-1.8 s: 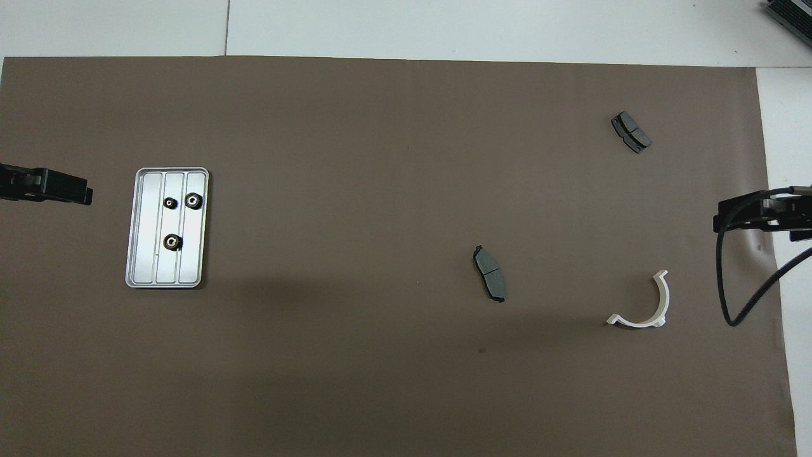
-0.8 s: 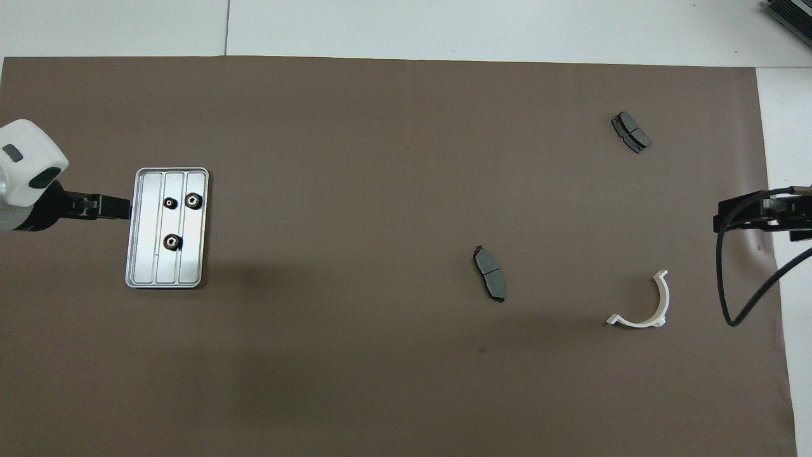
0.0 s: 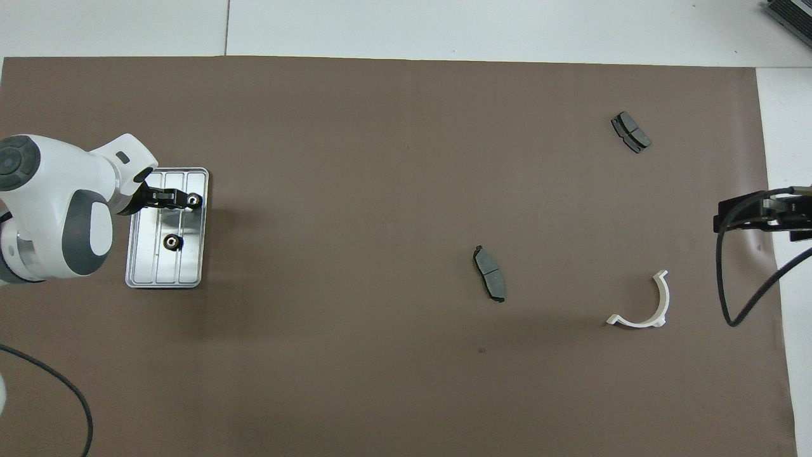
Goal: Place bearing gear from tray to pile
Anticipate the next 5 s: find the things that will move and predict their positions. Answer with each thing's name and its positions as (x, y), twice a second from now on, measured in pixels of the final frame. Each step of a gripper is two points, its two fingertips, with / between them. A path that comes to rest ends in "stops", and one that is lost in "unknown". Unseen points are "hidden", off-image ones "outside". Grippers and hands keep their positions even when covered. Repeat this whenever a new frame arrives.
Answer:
small black bearing gear: (170, 203) (170, 203) (170, 203) (170, 203) (170, 194) (166, 188) (321, 203) (398, 223) (378, 231) stops
robot's left gripper: (177, 200)/(141, 199) (174, 200)/(145, 200) (173, 201)/(152, 201) (169, 201)/(158, 201) (165, 195)/(153, 195) (184, 179)/(172, 179) (327, 204)/(315, 206) (387, 225)/(366, 224) (349, 190)/(304, 195) (217, 168)/(176, 178) (199, 187)/(163, 199)
robot's right gripper: (794, 231)/(721, 223) (794, 231)/(721, 223) (794, 231)/(721, 223) (794, 231)/(721, 223) (794, 231)/(721, 223) (794, 231)/(721, 223) (794, 231)/(721, 223) (794, 231)/(721, 223) (794, 231)/(721, 223) (793, 231)/(721, 224) (693, 211)/(628, 208)

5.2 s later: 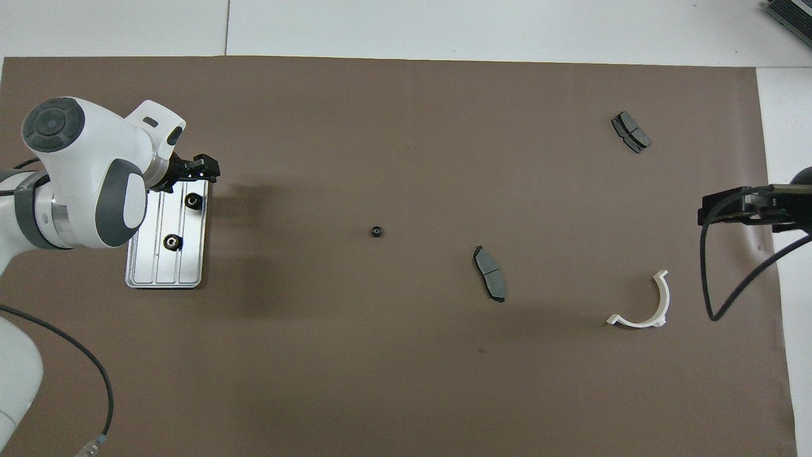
large black bearing gear: (193, 201) (193, 201) (193, 201) (193, 201) (191, 199) (184, 186) (193, 173) (219, 167) (343, 173) (369, 182) (379, 211)
robot's left gripper: (192, 187)/(161, 201) (193, 184)/(168, 199) (195, 185)/(174, 200) (193, 190)/(179, 200) (190, 186)/(177, 196) (181, 165)/(166, 175) (201, 155)/(186, 165) (239, 157)/(222, 166) (340, 175)/(322, 180) (382, 209)/(366, 212) (385, 198)/(346, 206)
robot's right gripper: (632, 205)/(571, 200) (499, 213)/(450, 206) (444, 226)/(398, 221) (410, 230)/(367, 227) (402, 234)/(363, 234) (393, 234)/(370, 234) (385, 234)/(375, 234) (401, 203)/(390, 202) (502, 152)/(491, 151) (574, 152)/(563, 152) (564, 151)/(554, 150)

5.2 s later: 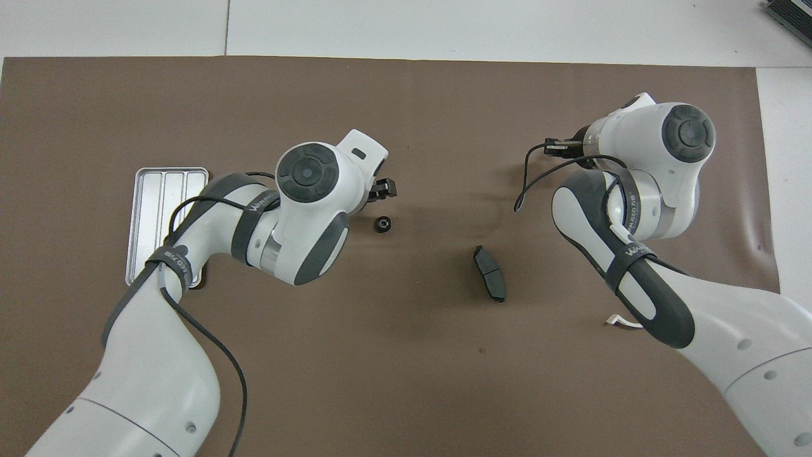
large black bearing gear: hidden (173, 242) (173, 242) (173, 242) (173, 242) (172, 242) (166, 223) (170, 208) (183, 201) (260, 200) (375, 224)
robot's left gripper: (324, 169)/(281, 182) (197, 174)/(150, 181) (177, 216)/(134, 218) (185, 232)/(149, 233) (182, 237)/(157, 238) (178, 237)/(161, 237) (168, 214)/(151, 214) (170, 200)/(153, 201) (200, 195)/(183, 197) (309, 206)/(292, 209) (382, 226)/(365, 228)
robot's right gripper: (563, 151)/(554, 150) (564, 156)/(553, 155) (577, 155)/(536, 151) (487, 171)/(442, 163) (418, 218)/(374, 211) (410, 222)/(369, 218) (404, 222)/(373, 219) (398, 222)/(378, 221) (404, 210)/(388, 209) (504, 161)/(486, 158) (597, 166)/(580, 165)

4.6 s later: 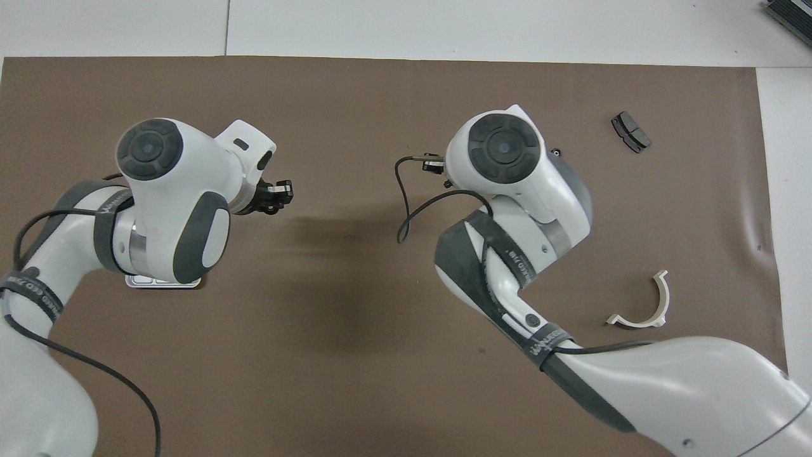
large black bearing gear: (279, 199) (398, 230) (377, 235) (377, 235) (377, 235) (377, 235) hidden hidden hidden hidden hidden
robot's left gripper: (332, 211)/(316, 214) (386, 226)/(367, 228) (367, 184)/(322, 195) (165, 133)/(111, 145) (81, 162)/(15, 169) (97, 181)/(31, 186) stops
robot's right gripper: (533, 156)/(514, 155) (610, 170)/(593, 169) (627, 183)/(611, 183) (622, 186)/(604, 187) (603, 172)/(560, 173) (482, 191)/(434, 186) (407, 230)/(363, 224) (398, 240)/(355, 235) (393, 240)/(361, 237) (388, 238)/(369, 236) (389, 234)/(373, 231)

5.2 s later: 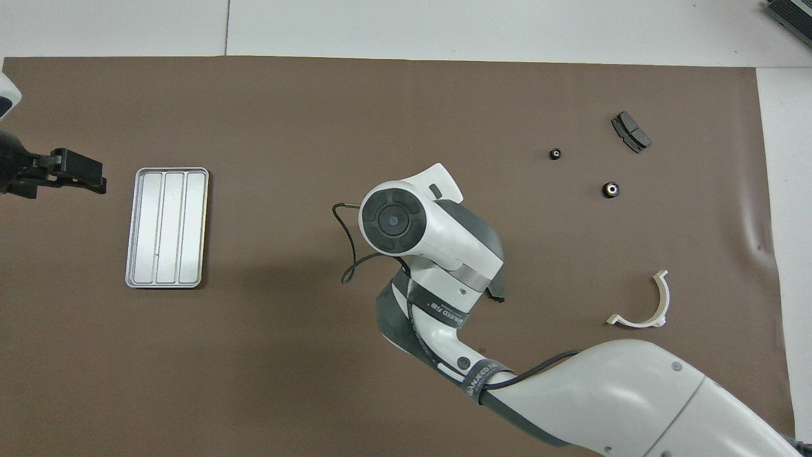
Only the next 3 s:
robot's right gripper: (417, 209)/(400, 206) (540, 190)/(522, 188) (587, 221)/(571, 220) (592, 234)/(576, 234) (614, 217)/(569, 213) (694, 183)/(638, 176) (793, 203)/(724, 190)

